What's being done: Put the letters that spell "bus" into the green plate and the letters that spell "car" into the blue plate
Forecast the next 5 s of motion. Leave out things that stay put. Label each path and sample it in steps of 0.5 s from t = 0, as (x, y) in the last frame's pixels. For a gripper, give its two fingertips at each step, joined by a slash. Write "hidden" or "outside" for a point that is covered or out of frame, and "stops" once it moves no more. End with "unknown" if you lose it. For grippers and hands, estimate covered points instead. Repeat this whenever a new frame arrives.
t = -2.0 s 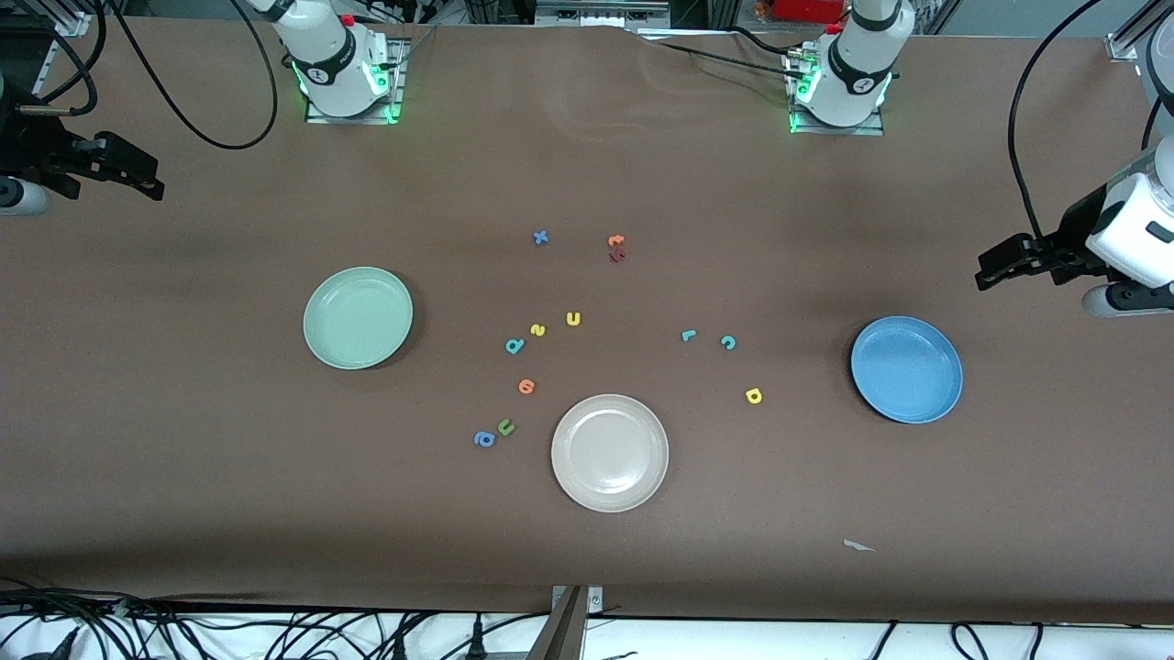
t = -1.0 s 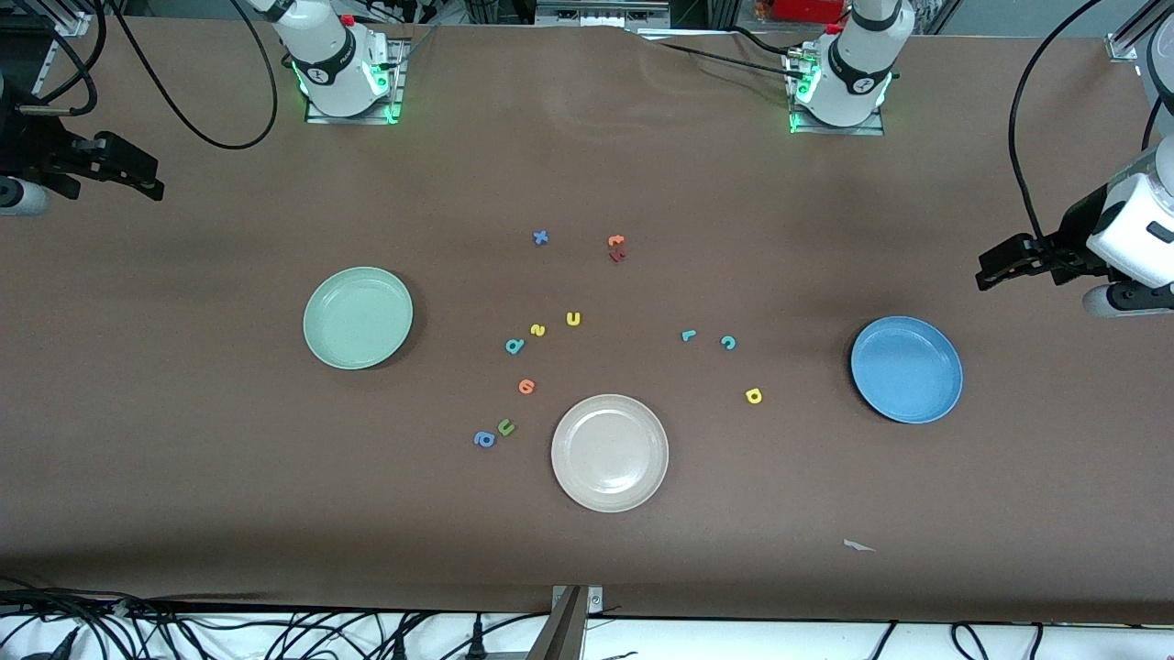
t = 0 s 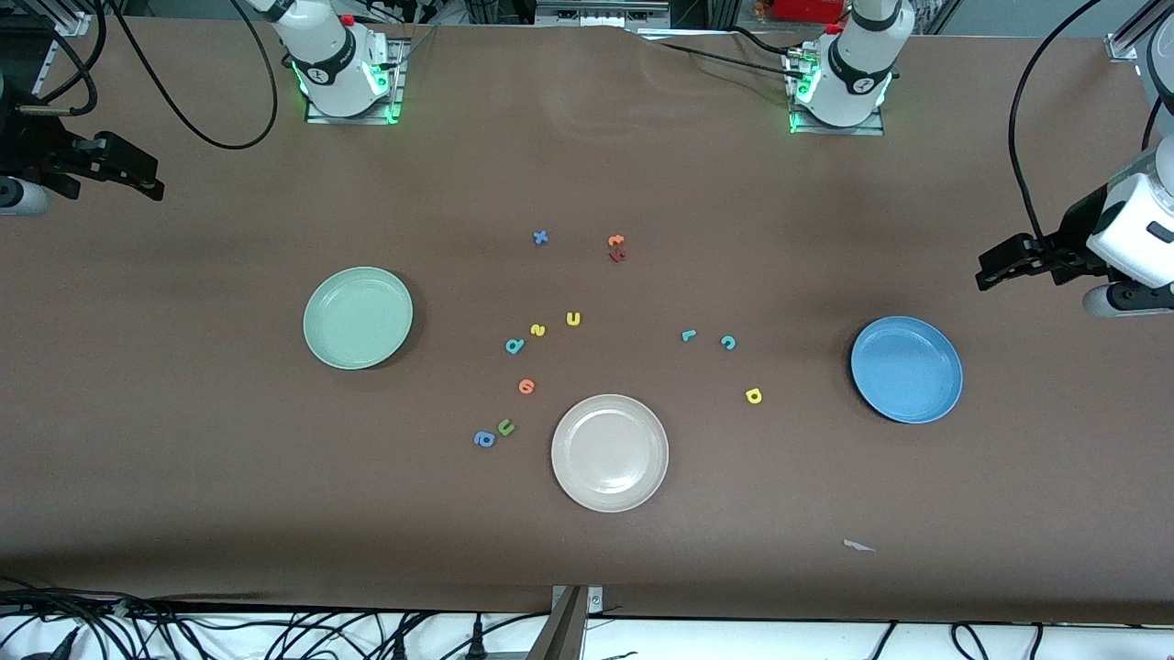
robot's left gripper: (981, 282)/(1050, 278) (981, 282)/(1050, 278) (981, 282)/(1050, 278) (981, 282)/(1050, 278) (981, 282)/(1050, 278) (981, 282)/(1050, 278) (979, 283)/(1048, 279) (971, 287)/(1039, 283) stops

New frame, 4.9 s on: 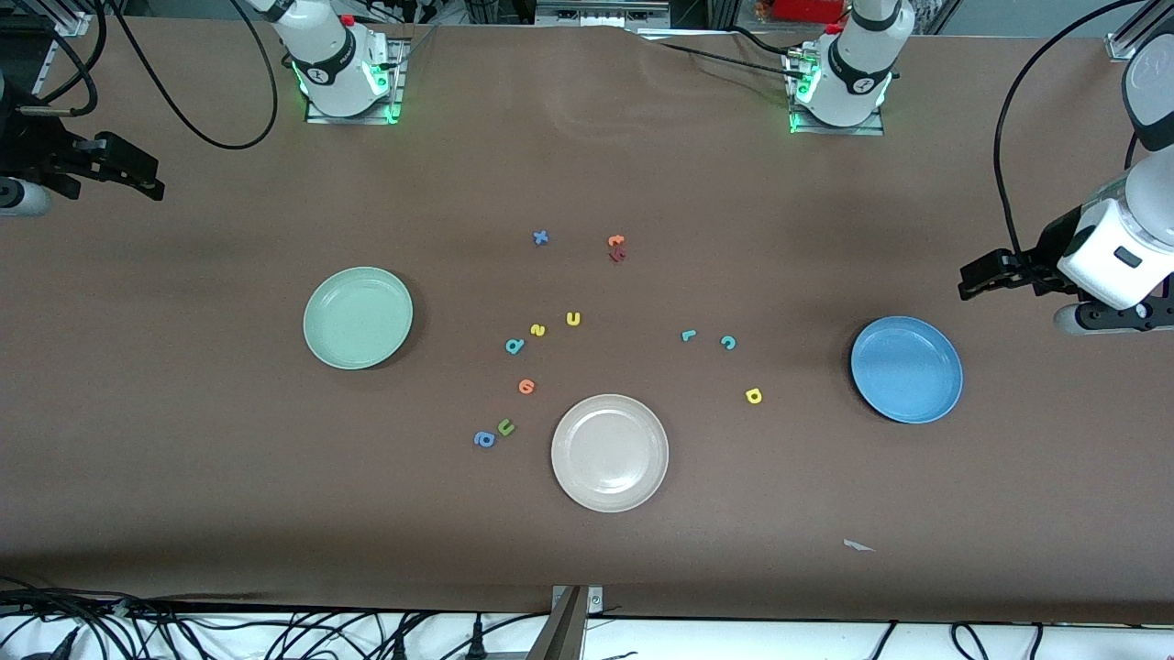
robot's left gripper: (963, 292)/(1031, 288) (964, 291)/(1032, 287) (963, 288)/(1031, 285) (963, 287)/(1031, 284) (963, 287)/(1031, 284) (868, 341)/(930, 339) (777, 386)/(828, 378) (734, 400)/(781, 391) (728, 398)/(767, 391) (734, 398)/(763, 392) (740, 397)/(757, 394)
robot's right gripper: (81, 192)/(158, 194) (81, 193)/(158, 195) (131, 219)/(205, 215) (288, 292)/(350, 289) (434, 316)/(484, 333) (493, 330)/(525, 346) (496, 339)/(519, 350) (500, 344)/(522, 354) (504, 347)/(516, 353) (477, 347)/(490, 352) (381, 337)/(396, 341)

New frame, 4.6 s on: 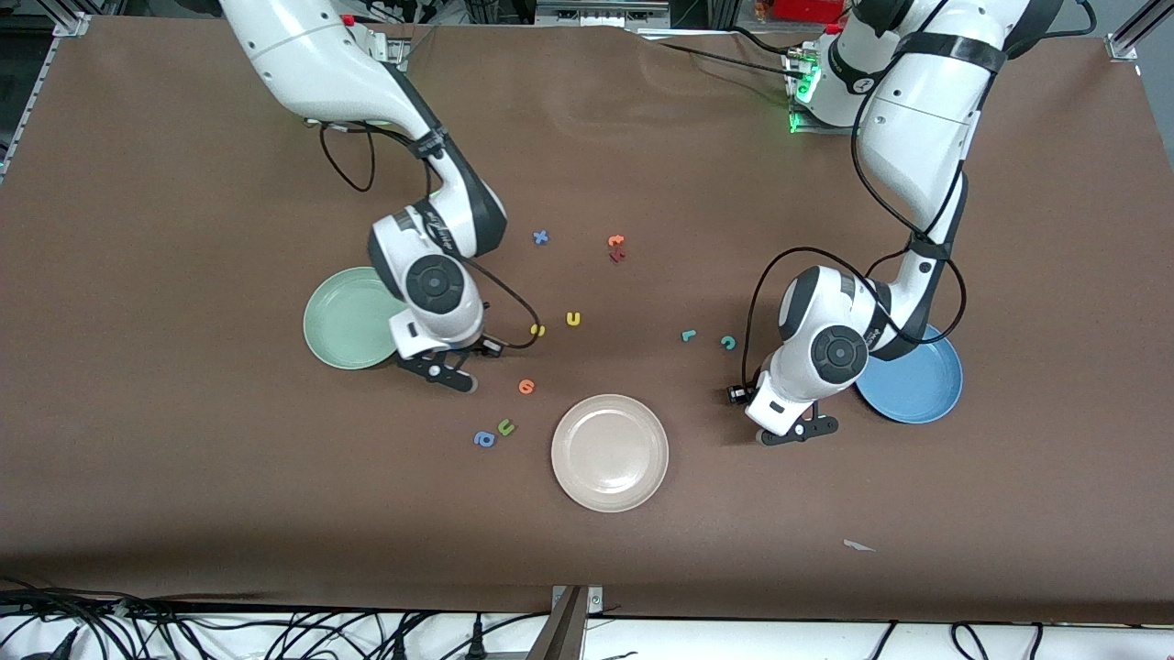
robot's left gripper: (736, 398)/(762, 392) (741, 397)/(756, 394) (750, 397)/(764, 394) (841, 388)/(856, 388) (888, 380)/(918, 382) (773, 366)/(823, 367) (725, 341)/(773, 342) (710, 331)/(751, 332) (710, 334)/(743, 333) stops
robot's right gripper: (461, 346)/(474, 351) (363, 335)/(377, 339) (340, 328)/(371, 335) (400, 315)/(445, 337) (498, 324)/(521, 343) (519, 327)/(540, 345) (527, 325)/(545, 339) (530, 329)/(541, 337) (450, 328)/(463, 334) (355, 315)/(369, 319) (355, 308)/(377, 314)

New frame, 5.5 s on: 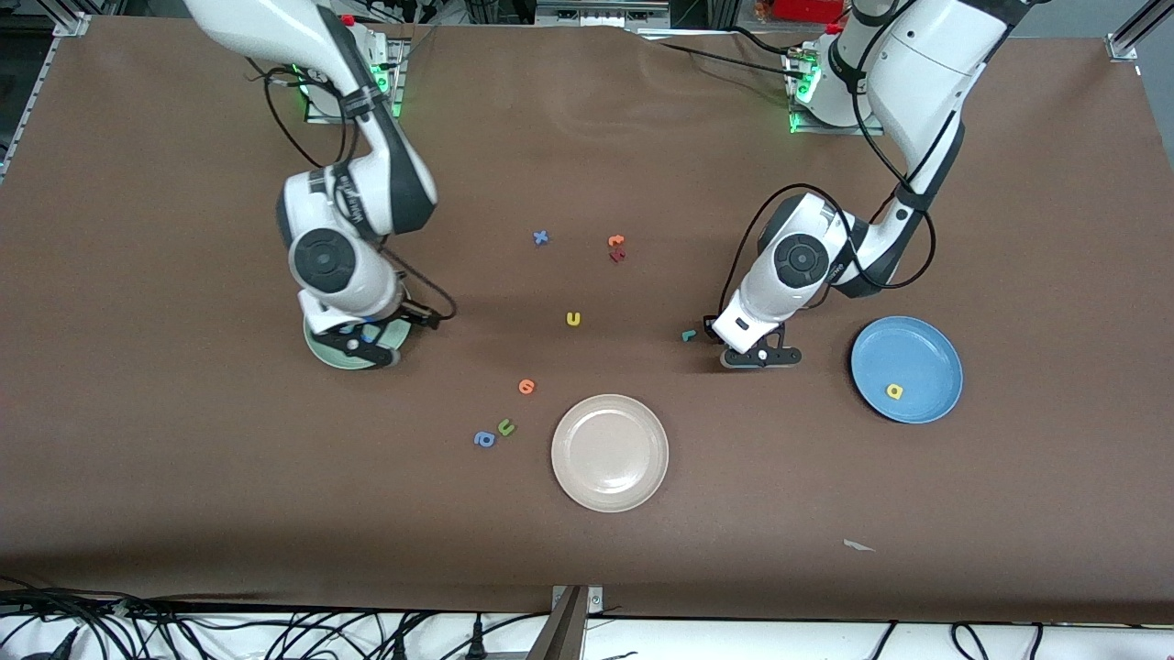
yellow letter u: (574, 319) (574, 319) (574, 319) (574, 319) hidden hidden hidden hidden hidden (350, 313) (350, 313)
robot's left gripper: (719, 338)/(734, 337) (721, 339)/(734, 339) (732, 348)/(747, 347) (829, 368)/(844, 370) (896, 373)/(922, 376) (773, 359)/(823, 360) (683, 344)/(729, 336) (669, 337)/(704, 328) (672, 333)/(694, 328) stops
robot's right gripper: (379, 303)/(426, 321) (500, 301)/(533, 333) (557, 297)/(582, 322) (561, 305)/(581, 324) (565, 311)/(579, 324) (572, 315)/(578, 321) (564, 322)/(567, 325) (458, 321)/(463, 323) (354, 318)/(361, 319) (326, 300)/(366, 306) (249, 264)/(306, 268)

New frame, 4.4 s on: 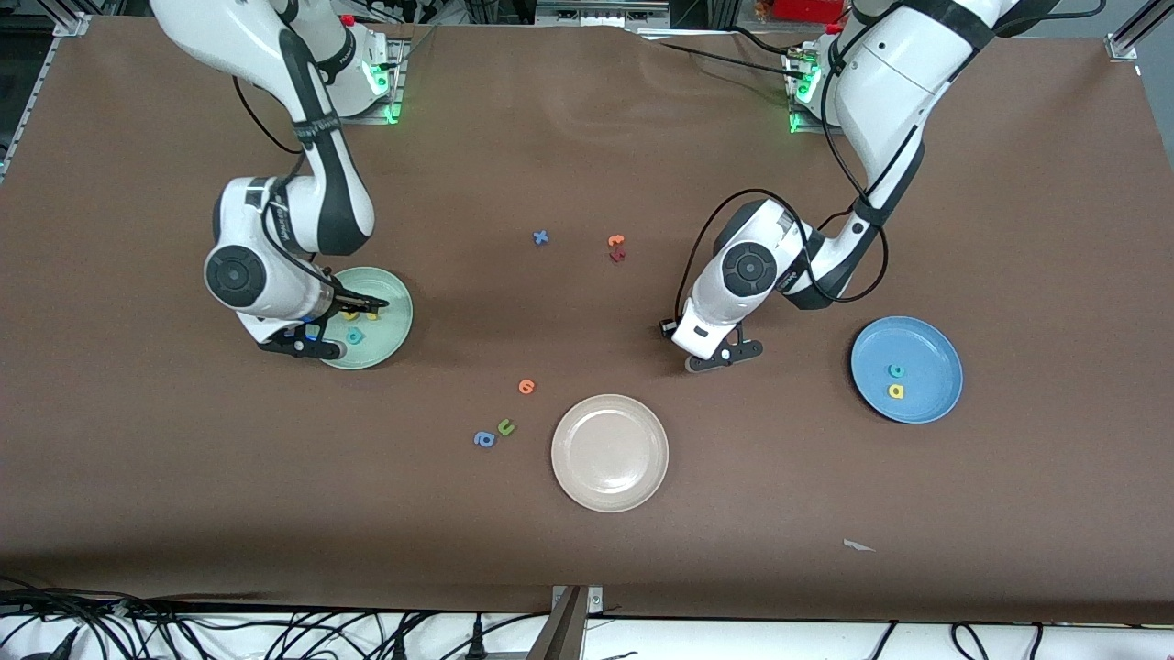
robot's left gripper: (675, 333)/(692, 329) (677, 332)/(691, 329) (708, 351)/(722, 348) (820, 367)/(835, 365) (897, 363)/(916, 365) (886, 366)/(938, 371) (883, 366)/(935, 371) (882, 366)/(934, 371) (882, 365)/(934, 371) (885, 366)/(938, 372) (926, 351)/(986, 353)
robot's right gripper: (329, 302)/(366, 307) (262, 266)/(318, 271) (172, 255)/(238, 256) (142, 236)/(214, 234) (99, 211)/(173, 215) (105, 205)/(178, 207) stops

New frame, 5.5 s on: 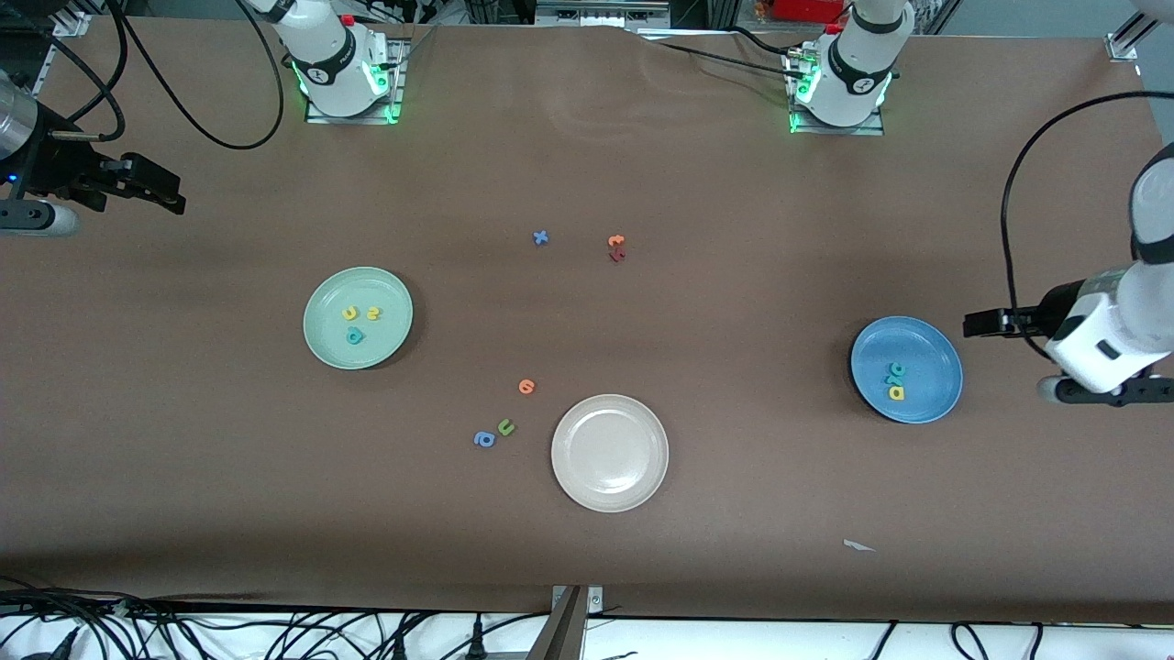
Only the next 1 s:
robot's left gripper: (967, 328)/(1033, 328) (1009, 284)/(1082, 286) (1016, 255)/(1093, 259)

